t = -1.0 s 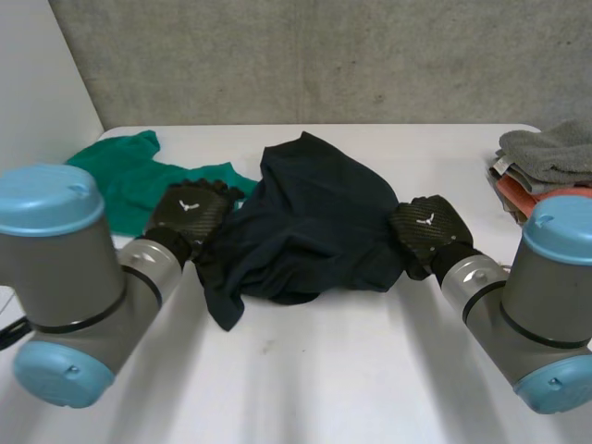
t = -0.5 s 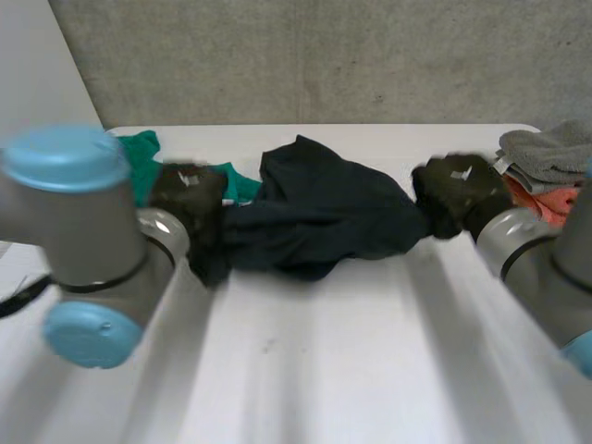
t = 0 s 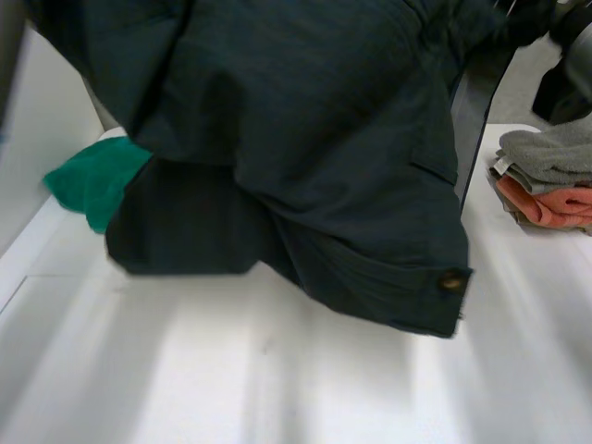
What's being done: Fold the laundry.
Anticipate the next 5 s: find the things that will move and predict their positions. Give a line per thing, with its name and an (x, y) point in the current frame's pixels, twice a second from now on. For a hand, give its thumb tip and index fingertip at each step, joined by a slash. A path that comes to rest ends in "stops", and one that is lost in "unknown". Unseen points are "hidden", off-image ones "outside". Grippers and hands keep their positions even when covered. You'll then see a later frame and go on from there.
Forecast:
dark navy shorts: (291, 148) (319, 261) (333, 253) (333, 249) (333, 229) (333, 209) (327, 144) (308, 64) (301, 148) (299, 231) (298, 236)
left black-gloved robot hand: outside (237, 164)/(240, 141) (238, 186)/(250, 105) (240, 327)/(268, 265) (248, 271)/(267, 227) (256, 216)/(266, 188) (242, 139)/(250, 111) outside (209, 254)/(228, 209) (192, 275)/(216, 217) (189, 327)/(218, 266)
right black-gloved robot hand: (507, 35)/(495, 11) (422, 176)/(414, 153) (445, 203)/(438, 135) (469, 304)/(436, 249) (449, 268)/(423, 223) (429, 232)/(409, 197) (434, 142)/(417, 119) (443, 47)/(430, 34) (418, 178)/(400, 153) (412, 291)/(385, 243) (416, 300)/(384, 251)

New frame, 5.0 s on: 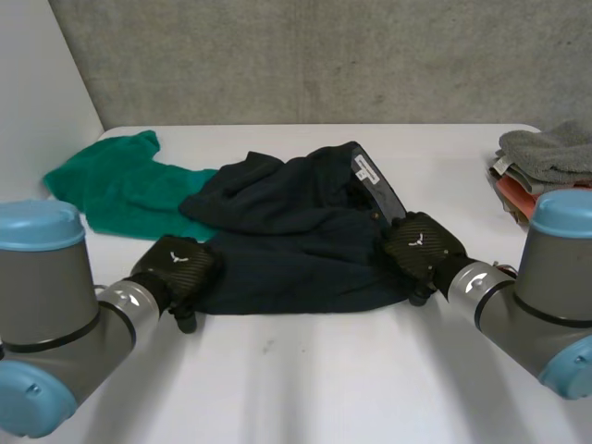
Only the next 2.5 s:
dark navy shorts: (298, 236) (301, 219) (328, 190) (307, 151) (301, 193) (328, 282)
left black-gloved robot hand: (189, 327)/(218, 266) (204, 254)/(220, 222) (155, 74)/(168, 48) (151, 36)/(162, 23) (162, 204)/(182, 177) (187, 393)/(218, 356)
right black-gloved robot hand: (416, 300)/(384, 251) (418, 254)/(396, 222) (449, 74)/(429, 46) (427, 89)/(408, 60) (445, 212)/(419, 181) (474, 347)/(441, 312)

